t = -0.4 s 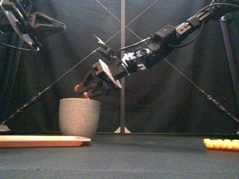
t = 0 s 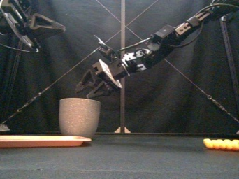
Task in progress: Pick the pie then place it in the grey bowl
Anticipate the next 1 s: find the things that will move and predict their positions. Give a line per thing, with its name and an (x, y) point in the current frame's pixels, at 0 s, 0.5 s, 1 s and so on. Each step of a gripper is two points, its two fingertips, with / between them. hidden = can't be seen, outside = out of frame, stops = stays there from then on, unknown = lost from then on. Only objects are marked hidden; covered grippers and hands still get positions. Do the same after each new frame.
left gripper: (65, 28)/(65, 30) (65, 30)/(64, 32) (63, 33)/(62, 35)
right gripper: (76, 92)/(87, 97) (92, 77)/(102, 84) (112, 81)/(120, 87)

